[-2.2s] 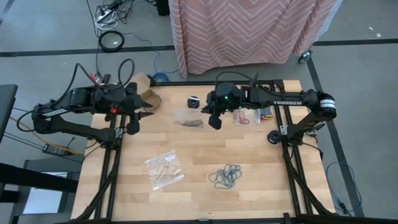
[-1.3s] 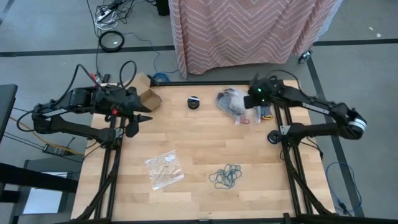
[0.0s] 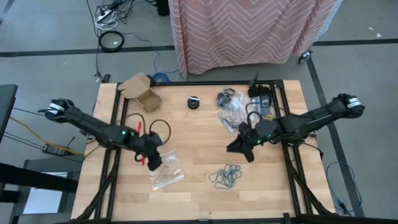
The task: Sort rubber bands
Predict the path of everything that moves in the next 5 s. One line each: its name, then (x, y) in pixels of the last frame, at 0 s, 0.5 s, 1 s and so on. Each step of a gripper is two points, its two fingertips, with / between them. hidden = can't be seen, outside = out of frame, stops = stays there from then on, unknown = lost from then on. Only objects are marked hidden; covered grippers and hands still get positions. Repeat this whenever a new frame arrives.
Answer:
empty clear zip bag: (164, 170) (167, 172) (171, 174) (175, 172) (176, 172) (175, 173) (176, 172) (188, 161) (198, 141) (199, 130) (197, 127)
robot's left gripper: (159, 155)/(162, 159) (147, 160)/(150, 164) (152, 166)/(154, 169) (162, 168)/(162, 168) (158, 164)/(160, 166) (155, 171)/(158, 175) (156, 171)/(156, 171) (174, 155)/(174, 156) (185, 129)/(185, 130) (188, 123)/(188, 124) (187, 117)/(187, 121)
robot's right gripper: (227, 150)/(227, 147) (228, 162)/(228, 159) (228, 161)/(228, 159) (227, 160)/(226, 158) (226, 158)/(226, 156) (227, 159)/(227, 156) (226, 158)/(226, 156) (219, 153)/(218, 149) (202, 136)/(201, 132) (193, 132)/(192, 128) (193, 125)/(193, 125)

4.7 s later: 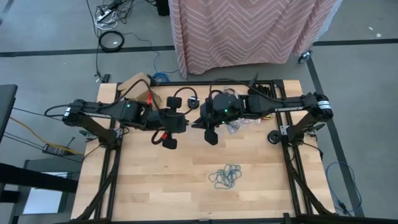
empty clear zip bag: (198, 128) (196, 127) (196, 125) (199, 123) (200, 122) (199, 121) stops
robot's left gripper: (188, 123)/(188, 123) (188, 117)/(188, 124) (189, 112)/(189, 119) (192, 108)/(192, 115) (192, 112)/(192, 112) (193, 113)/(193, 113) (197, 115)/(197, 115) (192, 113)/(192, 113) (174, 106)/(174, 106) (192, 110)/(192, 114) (190, 103)/(191, 110)
robot's right gripper: (192, 126)/(193, 125) (194, 124)/(194, 124) (200, 116)/(200, 116) (200, 118)/(200, 118) (200, 117)/(200, 117) (198, 116)/(198, 111) (198, 115)/(198, 113) stops

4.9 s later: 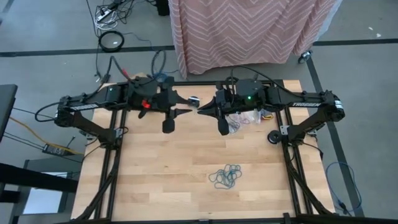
empty clear zip bag: (197, 119) (197, 119) (197, 119) (193, 117) (189, 115) (189, 118) (191, 121) (190, 122) (190, 126) (195, 118) (197, 111)
robot's left gripper: (192, 104)/(192, 111) (194, 109)/(194, 115) (196, 111)/(196, 112) (192, 110)/(192, 110) (176, 104)/(176, 104) (165, 102)/(165, 102) (181, 109)/(181, 109) (182, 110)/(182, 113) (185, 107)/(184, 116) (190, 108)/(190, 108) (190, 113)/(190, 113)

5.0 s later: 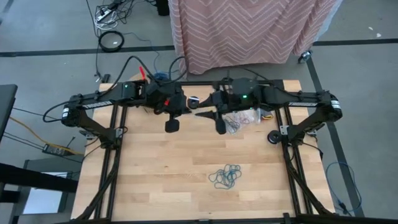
empty clear zip bag: (197, 111) (198, 103) (192, 88) (194, 77) (196, 65) (198, 76) (202, 86) (207, 92) (209, 90) stops
robot's left gripper: (190, 113)/(190, 113) (196, 112)/(196, 112) (198, 103)/(198, 103) (196, 85)/(196, 85) (184, 60)/(184, 60) (190, 74)/(190, 74) (194, 86)/(194, 86) (197, 90)/(197, 90) stops
robot's right gripper: (196, 113)/(196, 107) (196, 114)/(196, 114) (193, 101)/(193, 101) (187, 88)/(187, 88) (185, 93)/(185, 93) (188, 93)/(188, 93) (193, 93)/(193, 93) (195, 92)/(195, 92) (198, 93)/(198, 93) (200, 90)/(200, 90) (200, 87)/(200, 87)

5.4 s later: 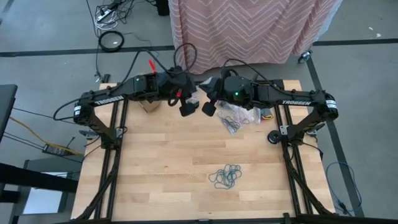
empty clear zip bag: (208, 90) (206, 88) (205, 89) (204, 90) (202, 91) (196, 87) (189, 85) (181, 91) (177, 129) (185, 128) (184, 119)
robot's left gripper: (196, 90)/(196, 90) (196, 89)/(196, 89) (197, 90)/(197, 90) (199, 89)/(199, 89) (193, 85)/(193, 85) (191, 80)/(191, 80) (182, 80)/(182, 80) (176, 88)/(176, 88) (177, 126)/(177, 126) (184, 119)/(183, 120) (187, 110)/(186, 111)
robot's right gripper: (200, 86)/(200, 86) (199, 86)/(199, 86) (200, 87)/(200, 87) (196, 85)/(196, 85) (196, 97)/(196, 97) (198, 100)/(198, 100) (197, 99)/(197, 99) (206, 92)/(206, 92) (207, 123)/(207, 123) (199, 127)/(198, 126) (200, 128)/(200, 119)

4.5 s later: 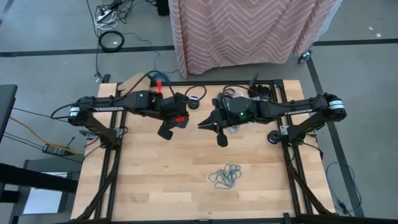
empty clear zip bag: (185, 128) (184, 119) (190, 117) (194, 116) (195, 115) (197, 114) (198, 113) (200, 112) (200, 114) (199, 114) (199, 108)
robot's left gripper: (184, 119)/(183, 120) (187, 110)/(186, 111) (190, 113)/(190, 114) (198, 116)/(198, 117) (197, 117)/(197, 117) (203, 118)/(203, 118) (203, 106)/(203, 106) (201, 98)/(201, 98) (202, 100)/(202, 100) (202, 101)/(202, 102) (197, 98)/(197, 99)
robot's right gripper: (199, 127)/(198, 126) (200, 128)/(200, 119) (197, 125)/(198, 117) (201, 124)/(201, 120) (200, 126)/(200, 119) (203, 117)/(203, 113) (203, 122)/(203, 122) (202, 128)/(202, 128) (202, 130)/(202, 130) (202, 128)/(202, 128) (205, 125)/(204, 118)

